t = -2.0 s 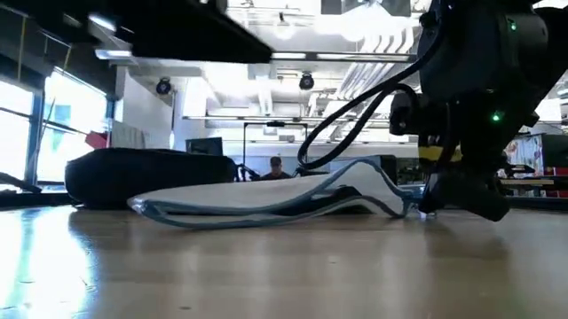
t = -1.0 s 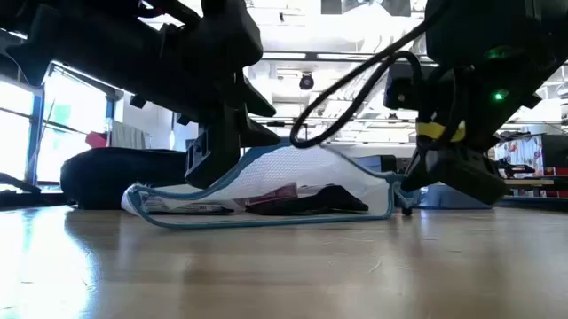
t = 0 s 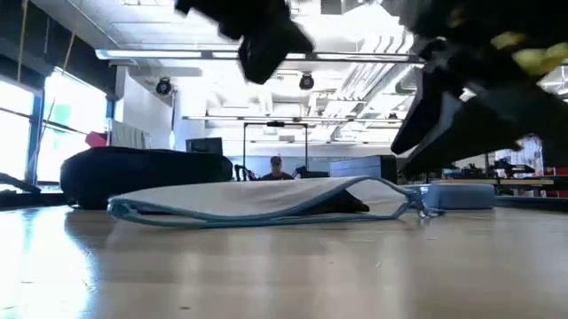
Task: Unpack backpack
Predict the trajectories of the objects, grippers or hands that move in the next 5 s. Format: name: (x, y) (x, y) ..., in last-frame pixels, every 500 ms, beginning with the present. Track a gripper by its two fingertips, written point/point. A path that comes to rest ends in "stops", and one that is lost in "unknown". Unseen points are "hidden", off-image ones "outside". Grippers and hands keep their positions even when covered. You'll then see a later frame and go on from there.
white mesh zipper pouch with blue trim: (264, 201) (269, 193) (275, 181) (276, 180) (276, 179) (277, 178) (272, 176) (266, 175) (268, 169) (268, 167) (261, 167)
left gripper: (312, 48)/(302, 37) (321, 77)/(319, 66) (324, 140)/(328, 132) (330, 132)/(334, 123) (335, 123)/(340, 115) (341, 115)/(345, 106) (318, 124)/(316, 113) (295, 133)/(288, 121) (289, 127)/(283, 115) (298, 116)/(289, 105) (299, 116)/(291, 106)
right gripper: (399, 174)/(392, 151) (373, 159)/(372, 140) (351, 136)/(357, 122) (350, 137)/(356, 122) (349, 138)/(356, 121) (348, 138)/(355, 121) (347, 140)/(355, 123) (347, 141)/(355, 126) (357, 138)/(355, 125) (336, 179)/(323, 159) (330, 194)/(316, 177)

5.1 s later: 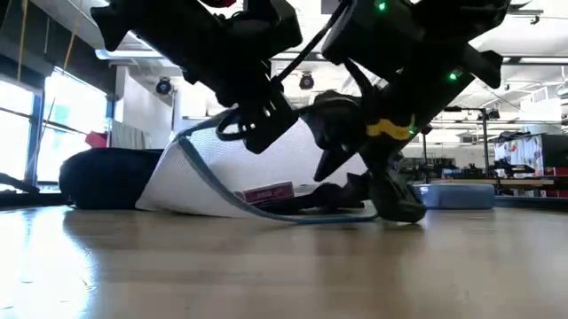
white mesh zipper pouch with blue trim: (259, 167) (243, 171) (229, 174) (225, 172) (229, 169) (231, 167) (255, 166) (255, 166) (238, 172) (217, 176) (211, 175)
small pink box: (266, 194) hidden hidden hidden hidden hidden (328, 190) (304, 191) (283, 193) (263, 194) hidden
black calculator: (306, 199) (289, 199) (273, 198) (268, 198) (293, 198) (311, 198) (337, 199) (333, 200) (304, 200) (280, 200) (273, 200)
white and pale green plastic packet: (206, 198) (190, 198) (176, 197) (170, 197) (174, 197) (177, 197) (195, 201) (191, 199) (175, 199) (156, 199) (153, 199)
left gripper: (298, 117)/(291, 106) (296, 119)/(290, 108) (293, 121)/(287, 110) (288, 120)/(283, 110) (296, 111)/(293, 101) (302, 106)/(298, 97) (291, 108)/(296, 101) (288, 107)/(292, 101) (271, 124)/(274, 117) (257, 136)/(259, 128) (259, 135)/(261, 127)
right gripper: (330, 195)/(316, 180) (313, 192)/(304, 180) (299, 190)/(294, 182) (292, 193)/(294, 184) (285, 190)/(280, 173) (280, 189)/(270, 170) (350, 183)/(331, 170) (296, 167)/(292, 161) (267, 193)/(263, 187) (237, 201)/(232, 195) (248, 207)/(242, 200)

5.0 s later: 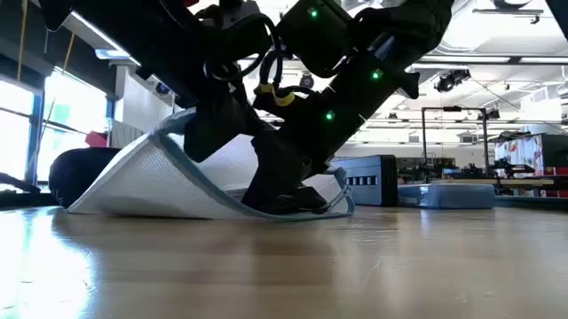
white mesh zipper pouch with blue trim: (211, 175) (211, 174) (212, 173) (213, 174) (213, 175) (214, 174) (219, 171) (228, 165) (220, 164) (206, 165) (207, 176)
small pink box: hidden hidden (414, 138) (377, 165) hidden hidden hidden hidden hidden hidden hidden
black calculator: (273, 200) (279, 200) (284, 200) (286, 200) (286, 200) (286, 200) (295, 201) (309, 201) (292, 199) (267, 197) (252, 197)
white and pale green plastic packet: (153, 199) (153, 199) (153, 199) (153, 199) (153, 199) (153, 199) (156, 200) (164, 200) (165, 199) (158, 197) (150, 201)
left gripper: (259, 135)/(261, 127) (257, 133)/(259, 126) (255, 132)/(258, 125) (257, 135)/(260, 128) (258, 137)/(262, 131) (259, 136)/(263, 130) (268, 125)/(272, 118) (283, 106)/(288, 99) (288, 107)/(292, 99) (288, 104)/(292, 96) (285, 98)/(290, 91)
right gripper: (248, 207)/(242, 200) (366, 163)/(360, 156) (443, 138)/(436, 132) (376, 171)/(360, 164) (340, 168)/(319, 162) (339, 159)/(318, 150) (355, 172)/(334, 144) (337, 193)/(312, 154) (321, 197)/(291, 167) (302, 195)/(280, 174) (294, 192)/(284, 183)

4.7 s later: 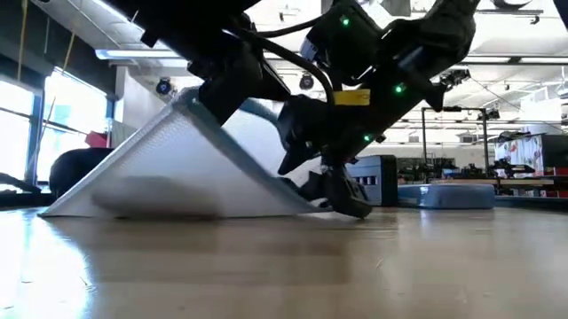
white mesh zipper pouch with blue trim: (201, 166) (209, 180) (208, 182) (205, 179) (208, 181) (212, 182) (213, 182) (214, 183) (211, 195) (209, 197) (209, 198)
black calculator: (257, 196) (250, 198) (250, 198) (250, 197) (256, 195) (266, 186) (285, 174) (377, 120) (404, 97) (442, 137) (434, 147)
white and pale green plastic packet: (153, 197) (149, 203) (149, 203) (151, 203) (163, 203) (169, 203) (168, 205) (160, 206) hidden hidden hidden
left gripper: (286, 101)/(290, 93) (278, 86)/(282, 79) (239, 60)/(243, 52) (200, 147)/(207, 141) (198, 176)/(213, 170) (199, 183)/(217, 177) (185, 183)/(203, 177) (182, 184)/(200, 178) (182, 186)/(200, 180) stops
right gripper: (296, 192)/(279, 174) (291, 193)/(284, 187) (284, 197)/(275, 184) (276, 193)/(261, 167) (283, 195)/(264, 174) (280, 184)/(269, 170) (294, 165)/(288, 151) (390, 94)/(389, 75) (414, 80)/(416, 68) (445, 118)/(440, 109) (438, 135)/(433, 122)

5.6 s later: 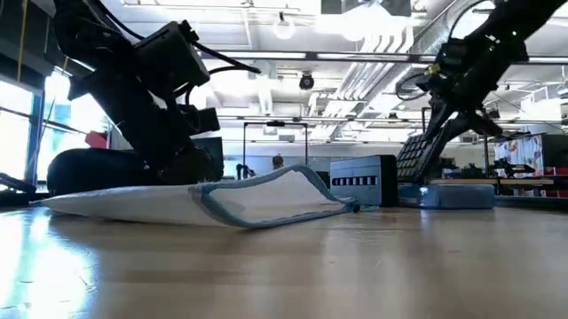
white mesh zipper pouch with blue trim: (208, 200) (208, 200) (208, 200) (206, 201) (204, 202) (205, 195) (205, 188) (206, 182) (208, 182) (195, 184) (192, 191)
black calculator: (423, 159) (434, 167) (449, 169) stops
left gripper: (182, 190)/(200, 183) (182, 190)/(200, 183) (182, 190)/(200, 183) (180, 191)/(197, 185) (177, 191)/(195, 186) (196, 152)/(210, 145) (215, 112)/(225, 105) (234, 73)/(240, 64) (256, 127)/(261, 123) (156, 167)/(166, 161) (116, 197)/(132, 191)
right gripper: (430, 154)/(425, 138) (442, 157)/(441, 144) (482, 145)/(466, 142) (455, 117)/(452, 106) (429, 90)/(438, 71) (367, 117)/(372, 102) (306, 144)/(306, 134) (244, 172)/(240, 165) (267, 166)/(263, 159) (237, 154)/(232, 146) (219, 183)/(213, 173)

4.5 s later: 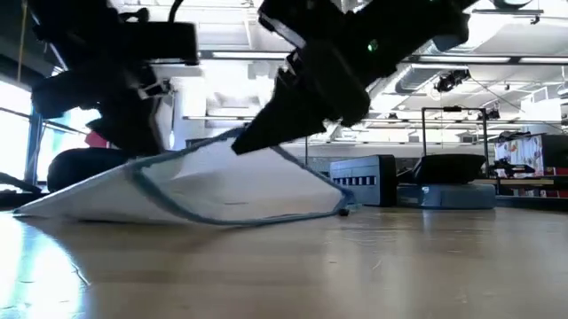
white mesh zipper pouch with blue trim: (195, 184) (192, 191) (197, 190) (198, 192) (202, 203) (201, 207) (201, 207) (201, 207) (201, 207) (199, 203) (199, 200)
white and pale green plastic packet: (162, 202) (167, 204) (180, 198) (221, 186) (375, 152) (385, 124) (373, 166) (381, 189) (383, 202) stops
left gripper: (156, 167)/(166, 161) (116, 197)/(132, 191) (125, 198)/(147, 191) (132, 198)/(154, 191) (160, 197)/(177, 191) (187, 188)/(201, 183) (202, 185)/(214, 179) (202, 185)/(214, 179) (202, 185)/(214, 179) (154, 190)/(169, 185) (124, 193)/(142, 188)
right gripper: (237, 154)/(232, 146) (219, 183)/(213, 173) (227, 194)/(219, 180) (258, 175)/(252, 166) (402, 127)/(396, 121) (403, 125)/(393, 117) (393, 167)/(375, 155) (367, 179)/(352, 169) (296, 188)/(290, 179) (277, 193)/(270, 183) (265, 196)/(257, 185)

